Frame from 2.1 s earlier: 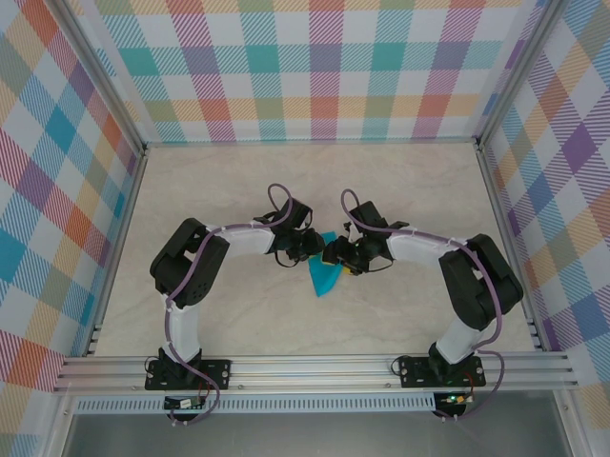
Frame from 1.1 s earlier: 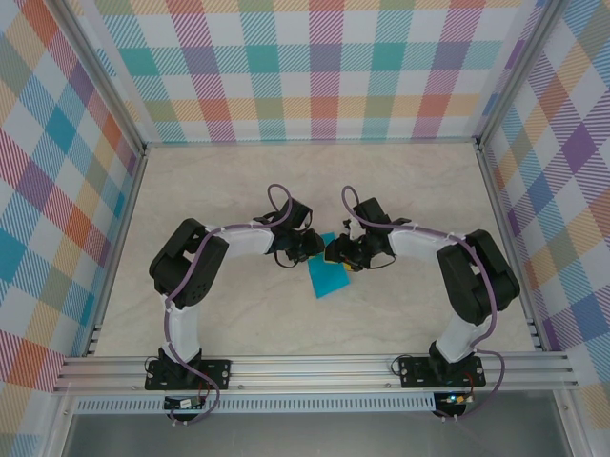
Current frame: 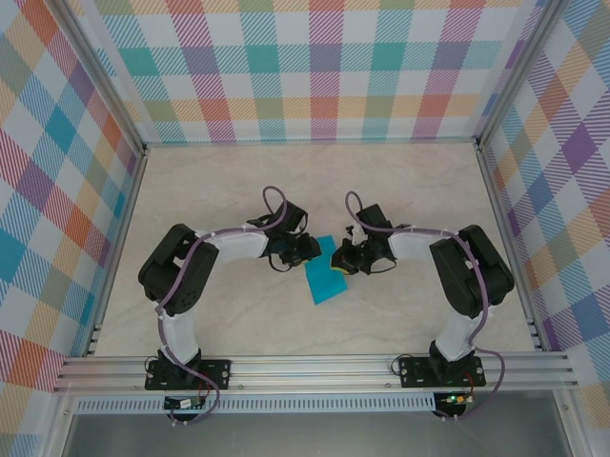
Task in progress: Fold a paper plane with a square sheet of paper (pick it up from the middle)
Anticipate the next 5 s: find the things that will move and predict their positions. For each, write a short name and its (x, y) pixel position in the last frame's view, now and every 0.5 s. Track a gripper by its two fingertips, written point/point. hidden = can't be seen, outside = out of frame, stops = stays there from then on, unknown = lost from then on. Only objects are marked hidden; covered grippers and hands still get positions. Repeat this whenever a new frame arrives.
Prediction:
robot's left gripper: (311, 258)/(318, 255) (303, 254)/(313, 249) (307, 263)/(315, 259) (310, 269)/(315, 267) (307, 268)/(315, 265) (299, 274)/(308, 271) (303, 283)/(316, 283) (318, 294)/(333, 302) (324, 301)/(337, 313) (326, 298)/(326, 298) (322, 291)/(322, 291)
robot's right gripper: (331, 267)/(332, 267) (335, 271)/(336, 272) (329, 274)/(335, 280) (333, 273)/(339, 278) (333, 278)/(336, 280) (329, 277)/(336, 281) (335, 285)/(339, 287) (333, 282)/(337, 284) (332, 282)/(336, 284) (332, 282)/(336, 284) (339, 271)/(351, 276)

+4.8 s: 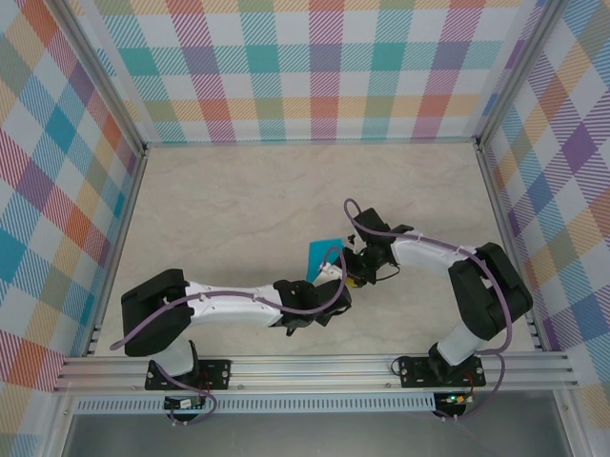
robot's left gripper: (322, 294)/(322, 294) (318, 286)/(318, 286) (316, 289)/(316, 289) (314, 281)/(314, 281) stops
robot's right gripper: (333, 278)/(340, 282) (345, 266)/(351, 268) (330, 256)/(332, 257) (330, 256)/(333, 256) (330, 256)/(333, 256) (330, 256)/(333, 257) (330, 256)/(333, 257) (331, 244)/(338, 246) (334, 285)/(334, 285) (311, 296)/(312, 296) (310, 303)/(310, 303)

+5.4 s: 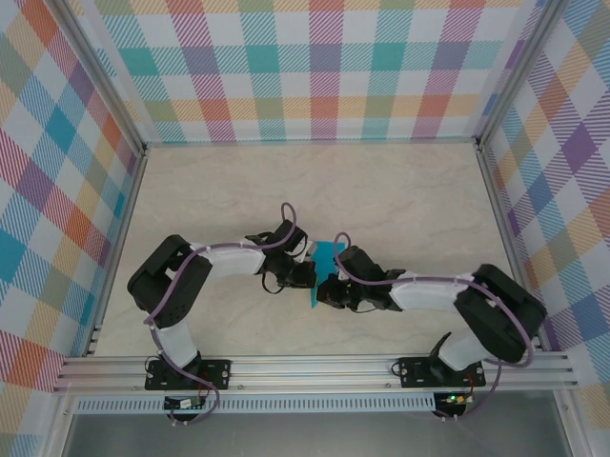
robot's right gripper: (317, 297)/(318, 297) (336, 255)/(337, 256) (335, 255)/(335, 255) (334, 255)/(335, 255) (334, 255)/(335, 255) (334, 256)/(335, 256) (337, 240)/(340, 241) (325, 300)/(325, 300) (311, 299)/(311, 299) (310, 301)/(310, 301) (320, 283)/(320, 283)

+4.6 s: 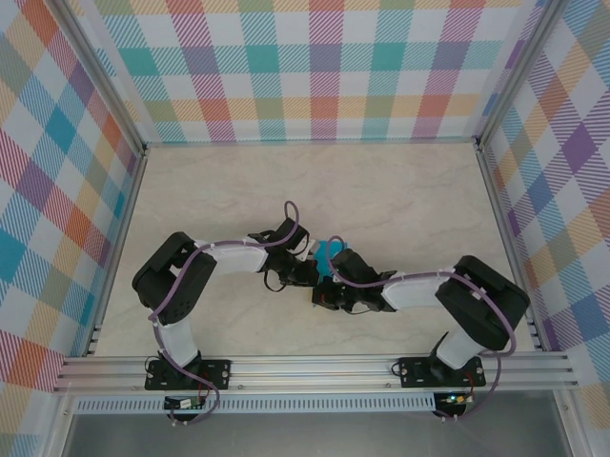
robot's left gripper: (316, 283)/(316, 283) (316, 284)/(316, 284) (316, 283)/(316, 283) (316, 283)/(316, 283) (316, 283)/(316, 283) (316, 283)/(316, 283) (316, 284)/(316, 284) (316, 284)/(316, 284) (316, 284)/(316, 284) (315, 284)/(316, 284) (304, 274)/(314, 274)
robot's right gripper: (312, 299)/(312, 300) (321, 285)/(321, 285) (323, 291)/(323, 291) (330, 273)/(330, 273) (333, 281)/(333, 281) (336, 264)/(336, 264) (342, 270)/(342, 270) (344, 268)/(344, 268) (344, 264)/(345, 265) (333, 272)/(333, 272) (336, 276)/(336, 276)

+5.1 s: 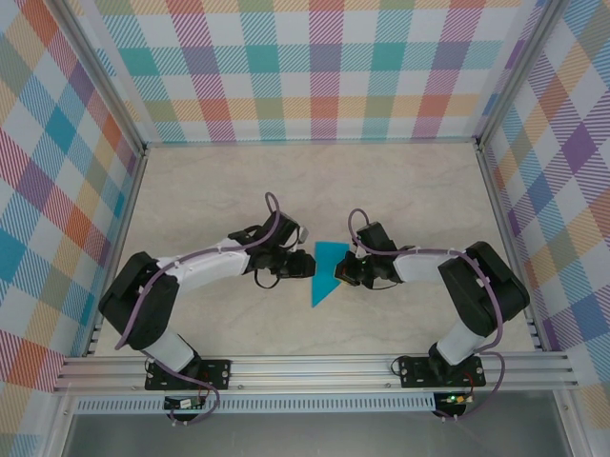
robot's left gripper: (306, 272)/(313, 272) (326, 285)/(330, 284) (323, 296)/(327, 295) (324, 292)/(329, 290) (324, 298)/(329, 297) (307, 313)/(312, 312) (317, 290)/(321, 290) stops
robot's right gripper: (336, 276)/(336, 276) (337, 276)/(337, 276) (337, 276)/(337, 276) (337, 276)/(337, 276) (337, 276)/(337, 276) (337, 276)/(337, 276) (337, 276)/(338, 276) (337, 269)/(338, 269) (332, 285)/(332, 285) (340, 278)/(341, 279) (355, 269)/(356, 270)

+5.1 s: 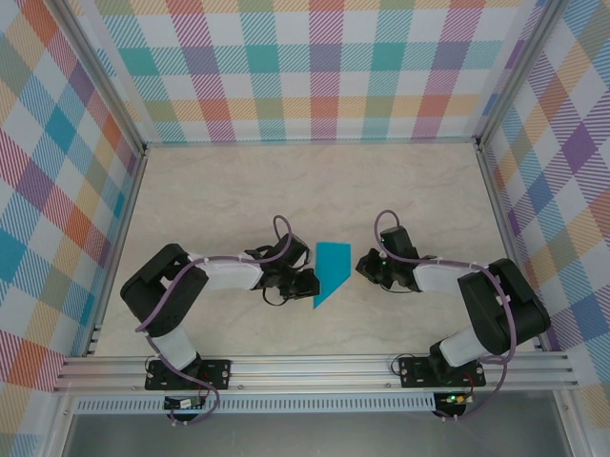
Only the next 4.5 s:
robot's left gripper: (314, 294)/(317, 293) (309, 295)/(313, 294) (310, 285)/(316, 284) (309, 287)/(313, 287) (309, 287)/(313, 287) (304, 279)/(315, 278) (304, 292)/(321, 293) (304, 291)/(322, 293) (309, 289)/(327, 293) (310, 290)/(323, 293)
robot's right gripper: (358, 268)/(360, 269) (353, 266)/(359, 270) (341, 273)/(349, 279) (339, 273)/(347, 280) (336, 267)/(343, 273) (332, 261)/(339, 267) stops

